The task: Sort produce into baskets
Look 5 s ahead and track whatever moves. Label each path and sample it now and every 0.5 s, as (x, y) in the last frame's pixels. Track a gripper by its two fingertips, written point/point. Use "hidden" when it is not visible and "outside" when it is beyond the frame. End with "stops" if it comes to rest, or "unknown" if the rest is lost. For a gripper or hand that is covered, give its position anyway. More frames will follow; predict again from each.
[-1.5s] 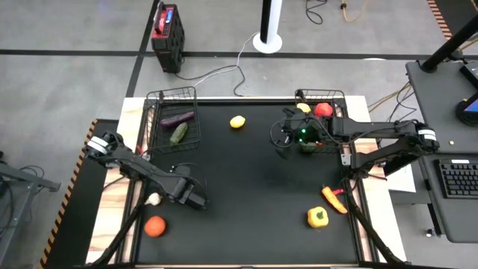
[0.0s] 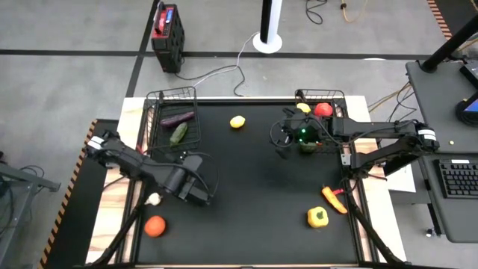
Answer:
red onion: hidden hidden hidden hidden hidden hidden hidden hidden (199, 146) hidden (180, 104)
left gripper: (196, 182)/(187, 203) (198, 185)/(188, 205) (200, 188)/(189, 208) (200, 189)/(189, 208) (200, 190)/(190, 208) (200, 190)/(190, 207) (199, 190)/(190, 205) (199, 163)/(196, 178) (195, 129)/(198, 145) (181, 100)/(187, 114) (176, 101)/(186, 112)

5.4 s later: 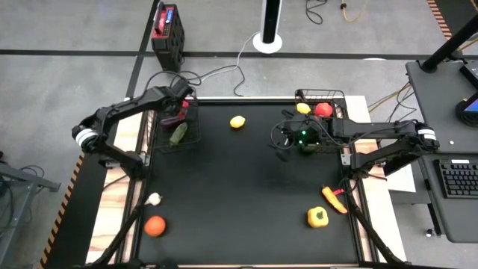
left gripper: (176, 102)/(187, 113) (177, 105)/(189, 115) (175, 104)/(189, 116) (174, 105)/(188, 119) (178, 122)/(184, 143) (185, 147)/(188, 171) (190, 155)/(193, 180) stops
right gripper: (274, 124)/(267, 145) (274, 124)/(267, 144) (274, 126)/(267, 147) (276, 134)/(269, 156) (281, 158)/(278, 181) (289, 183)/(298, 204) (311, 197)/(326, 212) (317, 193)/(332, 204) (321, 191)/(332, 205) (323, 192)/(330, 206) (329, 190)/(323, 202)

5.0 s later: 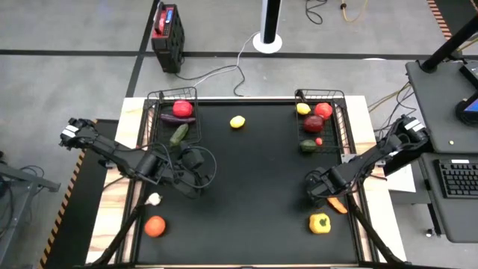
orange carrot: (334, 200) (334, 198) (309, 180) (279, 172) (256, 178) (242, 182) (240, 181) (226, 167) (200, 146) (173, 126) (181, 131)
left gripper: (192, 158)/(193, 183) (192, 158)/(194, 183) (212, 161)/(214, 186) (230, 165)/(231, 192) (238, 170)/(237, 199) (244, 177)/(242, 199) (243, 177)/(241, 189) (228, 162)/(228, 174) (201, 142)/(204, 152) (173, 122)/(179, 131) (177, 123)/(188, 134)
right gripper: (329, 190)/(323, 202) (328, 188)/(322, 199) (306, 172)/(303, 184) (278, 166)/(277, 178) (256, 172)/(255, 184) (242, 176)/(241, 189) (244, 170)/(242, 188) (248, 162)/(245, 184) (249, 161)/(247, 183) stops

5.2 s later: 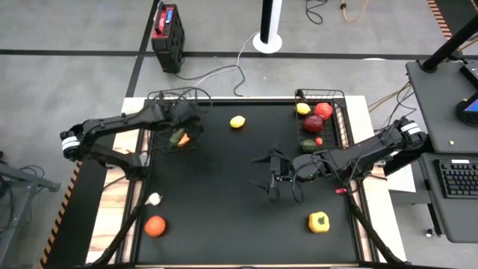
white garlic bulb: (154, 199) (154, 199) (154, 199) hidden hidden hidden hidden hidden hidden (220, 198) (223, 186)
left gripper: (179, 123)/(193, 136) (181, 142)/(181, 162) (180, 176)/(168, 194) (164, 191)/(146, 205) (163, 192)/(146, 206) (161, 194)/(149, 205) (163, 195)/(154, 204) (169, 195)/(161, 204) (192, 195)/(188, 205) (220, 192)/(221, 205) (225, 180)/(225, 192)
right gripper: (250, 161)/(249, 182) (253, 157)/(256, 180) (252, 155)/(255, 179) (251, 156)/(255, 179) (251, 156)/(255, 179) (251, 156)/(255, 179) (251, 156)/(255, 179) (251, 156)/(255, 179) (251, 162)/(253, 187) (250, 170)/(252, 197) (248, 173)/(250, 200)

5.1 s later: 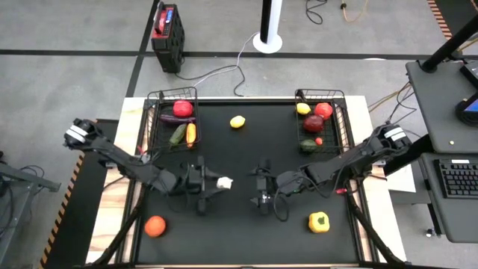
white garlic bulb: (224, 183) (230, 187) (225, 172) (217, 151) hidden (184, 134) stops
left gripper: (226, 177)/(226, 189) (231, 182)/(231, 194) (225, 168)/(227, 179) (201, 138)/(206, 148) (183, 130)/(188, 142) (192, 142)/(195, 161) (195, 158)/(196, 181) (200, 163)/(205, 184) (199, 160)/(206, 179) stops
right gripper: (247, 174)/(249, 200) (240, 173)/(238, 196) (247, 165)/(245, 183) (259, 150)/(255, 167) (260, 152)/(253, 169) (267, 159)/(263, 178) (263, 155)/(261, 175) (245, 135)/(247, 156) (234, 119)/(241, 137) (233, 115)/(240, 132) (234, 116)/(240, 131)

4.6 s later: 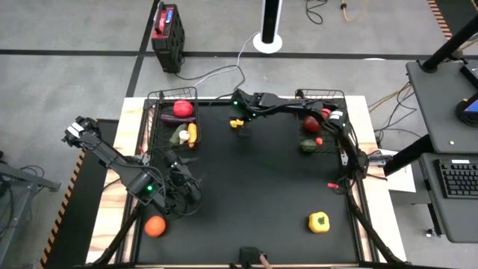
yellow lemon: (238, 122) (237, 123) (237, 124) (257, 114) (300, 105) hidden hidden (320, 137) hidden (316, 139) (316, 139)
left gripper: (198, 158)/(205, 177) (198, 158)/(205, 177) (198, 158)/(205, 177) (198, 159)/(206, 177) (199, 160)/(206, 178) (200, 160)/(206, 178) (200, 160)/(207, 178) (201, 161)/(207, 178) (203, 165)/(210, 182) (205, 170)/(213, 187) (213, 178)/(220, 196)
right gripper: (234, 115)/(240, 132) (235, 117)/(240, 131) (235, 118)/(240, 130) (255, 109)/(259, 121) (300, 100)/(299, 113) (315, 120)/(313, 134) (318, 130)/(317, 143) (317, 130)/(316, 145) (306, 132)/(305, 152) (285, 150)/(285, 173) (287, 191)/(293, 213)

